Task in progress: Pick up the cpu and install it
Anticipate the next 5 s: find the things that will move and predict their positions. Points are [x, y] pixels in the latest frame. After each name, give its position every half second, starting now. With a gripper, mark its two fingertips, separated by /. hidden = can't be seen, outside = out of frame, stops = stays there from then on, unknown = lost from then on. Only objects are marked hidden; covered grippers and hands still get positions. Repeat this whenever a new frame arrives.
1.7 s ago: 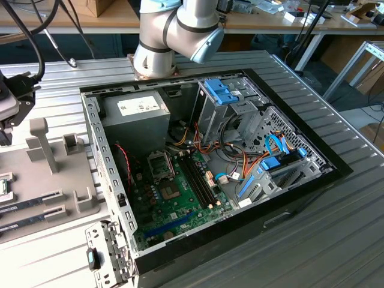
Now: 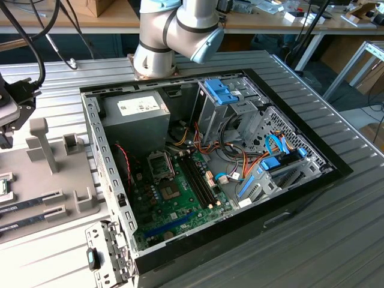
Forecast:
gripper: [9, 144]/[8, 144] [9, 145]/[9, 145] [10, 146]/[10, 146] [11, 147]/[10, 147] [11, 148]/[11, 148] [12, 149]/[11, 149] [12, 150]/[12, 150] [13, 151]/[13, 151] [14, 152]/[13, 152] stops

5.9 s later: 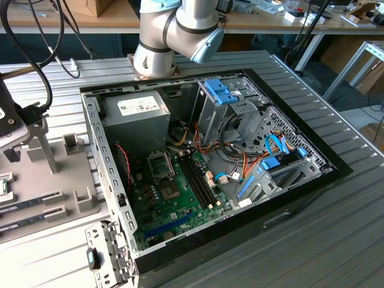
gripper: [16, 157]/[16, 157] [17, 158]/[17, 158] [18, 159]/[17, 159] [18, 160]/[18, 160] [19, 161]/[19, 161] [20, 163]/[20, 163] [15, 170]/[15, 170] [4, 172]/[4, 172] stops

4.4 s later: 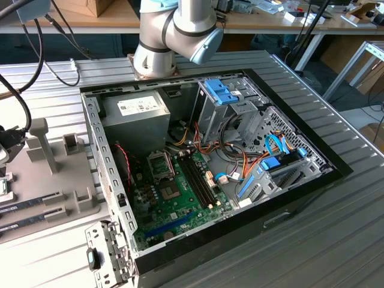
gripper: [2, 173]/[2, 173] [2, 173]/[2, 173] [8, 172]/outside [12, 171]/outside [12, 171]/outside [12, 171]/outside [12, 173]/outside [9, 176]/outside [9, 177]/outside [12, 175]/outside [12, 176]/outside

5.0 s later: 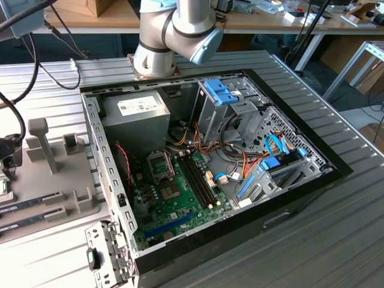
gripper: [12, 176]/outside [11, 178]/outside [11, 179]/outside [11, 180]/outside [11, 181]/outside [11, 182]/outside [12, 182]/outside stops

